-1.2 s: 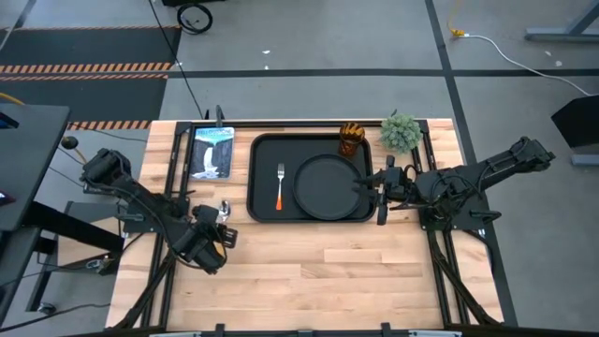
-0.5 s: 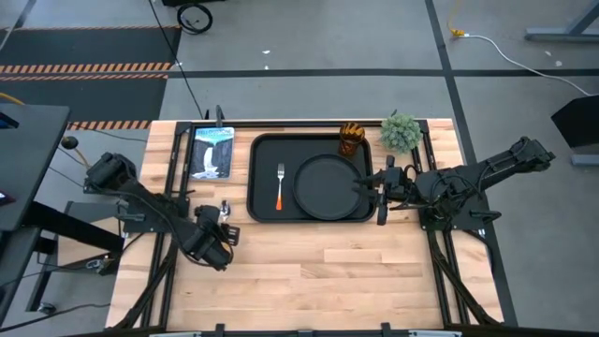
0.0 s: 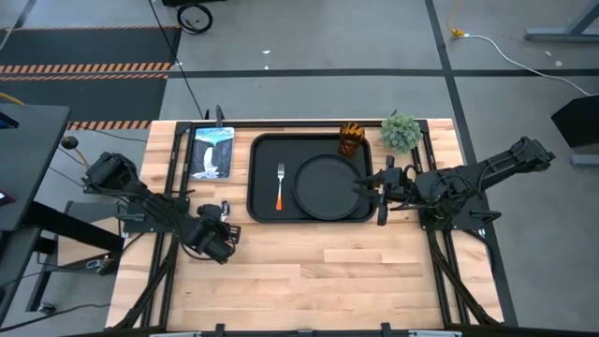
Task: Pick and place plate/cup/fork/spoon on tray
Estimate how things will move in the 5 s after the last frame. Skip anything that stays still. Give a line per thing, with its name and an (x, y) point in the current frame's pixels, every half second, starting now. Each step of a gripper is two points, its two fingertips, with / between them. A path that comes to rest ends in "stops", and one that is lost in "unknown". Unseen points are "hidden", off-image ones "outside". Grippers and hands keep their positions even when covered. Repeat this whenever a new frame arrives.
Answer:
spoon with yellow-orange handle: (222, 227) (223, 227) (223, 227) (230, 218) (240, 203) (263, 175) (265, 179) stops
robot's left gripper: (220, 227)/(227, 228) (219, 228)/(227, 230) (221, 229)/(225, 230) (222, 222)/(225, 222) (239, 204)/(242, 204) (265, 175)/(267, 175) (267, 183)/(270, 183) (266, 182)/(272, 182) (266, 182)/(275, 184) (263, 170)/(269, 177) (259, 168)/(264, 178)
robot's right gripper: (353, 189)/(354, 181) (353, 188)/(354, 181) (353, 188)/(354, 181) (353, 188)/(354, 181) (352, 188)/(354, 181) (349, 200)/(350, 192) (350, 202)/(350, 194) (350, 202)/(350, 194) (355, 200)/(355, 192) (353, 192)/(354, 184) (352, 185)/(354, 178)

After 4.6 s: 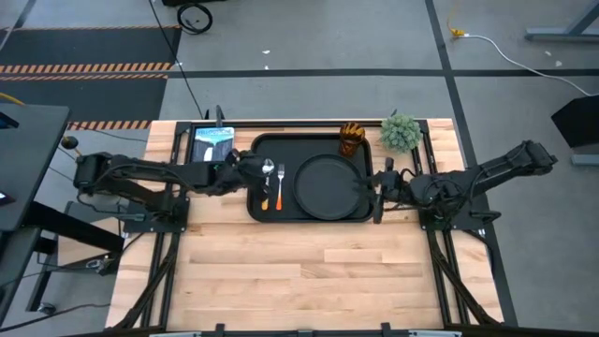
robot's left gripper: (263, 166)/(269, 174) (254, 168)/(258, 179) (243, 182)/(246, 192) (235, 184)/(236, 194) (232, 198)/(229, 208) (228, 204)/(223, 214) (232, 212)/(228, 220) stops
robot's right gripper: (352, 189)/(354, 181) (353, 186)/(355, 179) (357, 181)/(359, 175) (363, 177)/(365, 172) stops

